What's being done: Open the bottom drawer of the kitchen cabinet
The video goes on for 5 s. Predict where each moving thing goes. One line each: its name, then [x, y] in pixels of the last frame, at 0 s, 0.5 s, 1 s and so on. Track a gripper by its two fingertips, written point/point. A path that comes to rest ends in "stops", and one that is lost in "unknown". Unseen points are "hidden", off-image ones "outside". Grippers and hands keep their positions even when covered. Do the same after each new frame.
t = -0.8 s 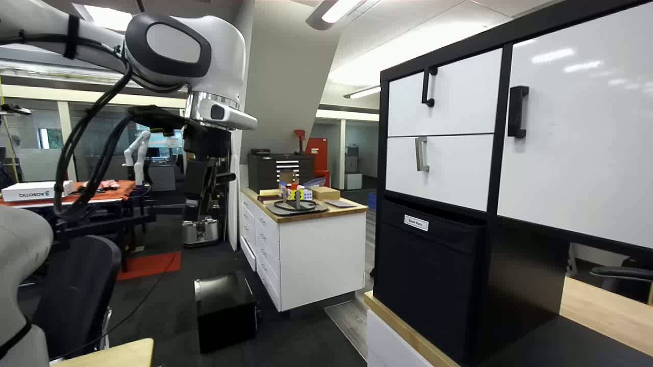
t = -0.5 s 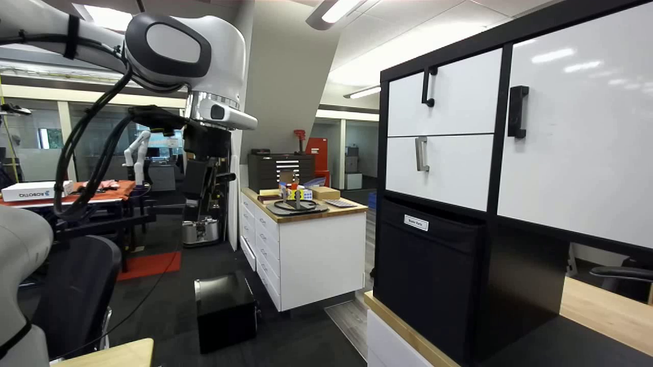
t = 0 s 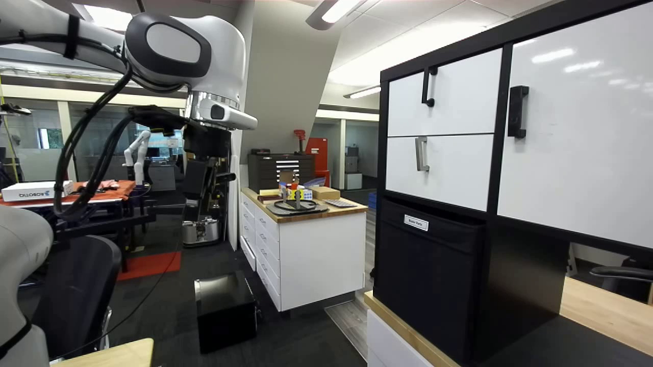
gripper: [193, 220]/[203, 211] [199, 217]/[207, 208] [236, 203]/[239, 195] [284, 192]/[280, 185] [327, 186]/[315, 181] [334, 182]/[322, 178] [339, 179]/[325, 177] [364, 167]/[348, 166] [397, 163]/[378, 162] [418, 158]/[397, 157] [427, 156]/[407, 156]

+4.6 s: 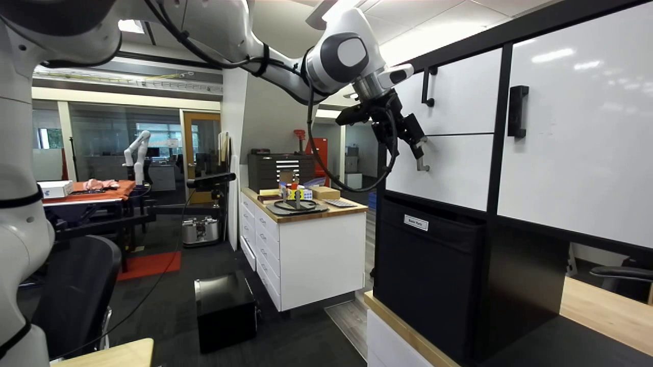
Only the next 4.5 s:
white drawer with silver handle: [438, 168] [438, 168] [438, 168] [436, 169] [433, 170] [424, 172] [412, 174] [402, 175] stops
gripper: [420, 157]/[398, 157] [429, 157]/[410, 157] [430, 158]/[422, 158] [427, 158]/[422, 158] [421, 158]/[417, 158] [402, 157]/[398, 157] [376, 158]/[373, 158] [354, 179]/[347, 178] [339, 210]/[324, 204] [310, 200]/[294, 196]

